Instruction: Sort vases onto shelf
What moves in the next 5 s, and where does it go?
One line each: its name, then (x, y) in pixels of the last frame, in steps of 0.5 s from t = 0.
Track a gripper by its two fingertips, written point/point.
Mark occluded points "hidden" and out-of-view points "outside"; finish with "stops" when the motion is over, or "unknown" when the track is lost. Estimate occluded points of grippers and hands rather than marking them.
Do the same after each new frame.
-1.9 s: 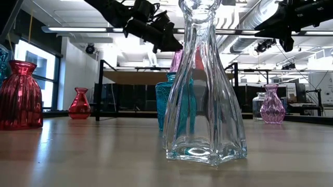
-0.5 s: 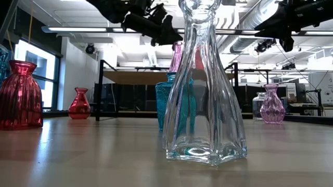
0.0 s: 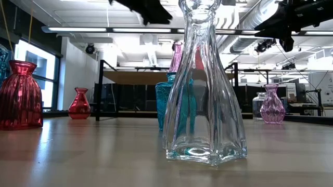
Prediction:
teal embossed glass vase: (176, 102) (176, 102) (176, 102) (176, 102) (176, 102) (176, 102) (176, 102) (175, 103) (171, 85) (164, 57) (157, 52)
robot's left gripper: (168, 21)/(171, 17) (163, 2)/outside (173, 32)/(175, 25) (178, 62)/(177, 57) (177, 64)/(175, 58) (178, 75)/(176, 70) (180, 80)/(178, 77) (179, 80)/(179, 80) (170, 62)/(170, 62) (156, 29)/(156, 29) (147, 14)/(147, 14)

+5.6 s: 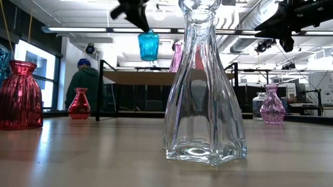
teal embossed glass vase: (149, 46) (155, 55) (154, 63) (153, 65) stops
robot's left gripper: (149, 31)/(149, 31) (154, 43)/(154, 43) (153, 50)/(153, 50) (152, 52)/(152, 52) (153, 54)/(153, 54) (153, 54)/(152, 55) (153, 52)/(152, 54) (141, 41)/(140, 42) (117, 23)/(114, 23) (83, 5)/(78, 3) outside

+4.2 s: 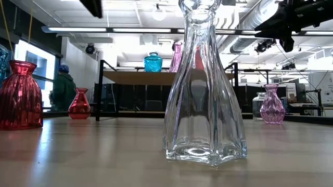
robot's left gripper: (99, 17)/(96, 16) outside outside outside outside outside stops
robot's right gripper: (254, 32)/(254, 36) (254, 32)/(254, 35) (254, 32)/(254, 35) (253, 36)/(254, 40) (251, 24)/(252, 29) outside/(249, 3) outside outside outside outside outside

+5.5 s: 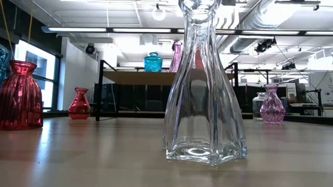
tall clear glass vase: (203, 88) (203, 88) (203, 88) (203, 88) (203, 88) (203, 88) (201, 88) (183, 63) (170, 36) (170, 30) (166, 31)
robot's right gripper: outside outside outside outside/(223, 8) (207, 4)/(217, 15) (208, 13)/(213, 18) (210, 16)/(210, 16) outside outside outside outside

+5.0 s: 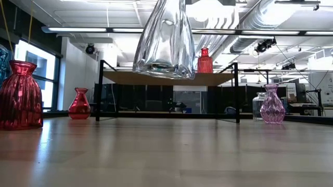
tall clear glass vase: (166, 31) (142, 22) (135, 19) (139, 21) (140, 17) (139, 15) (139, 15) (135, 15) (128, 10) (110, 5) (98, 8)
robot's left gripper: outside outside outside (144, 3)/outside (158, 7)/outside (161, 3)/outside (162, 1)/outside (161, 1)/outside outside outside outside

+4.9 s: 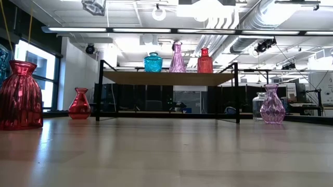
tall clear glass vase: (95, 4) (111, 24) (126, 42) (128, 53) (128, 59) (129, 64) stops
robot's left gripper: outside (116, 10)/(120, 8) (127, 33)/(131, 31) (131, 44)/(134, 42) (130, 46)/(133, 44) (132, 52)/(136, 50) (132, 54)/(135, 53) (132, 55)/(135, 53) (132, 54)/(136, 53) (133, 54)/(136, 53) (131, 56)/(135, 55)
robot's right gripper: outside outside outside outside outside outside (262, 3)/(256, 12) (260, 17)/(256, 27) stops

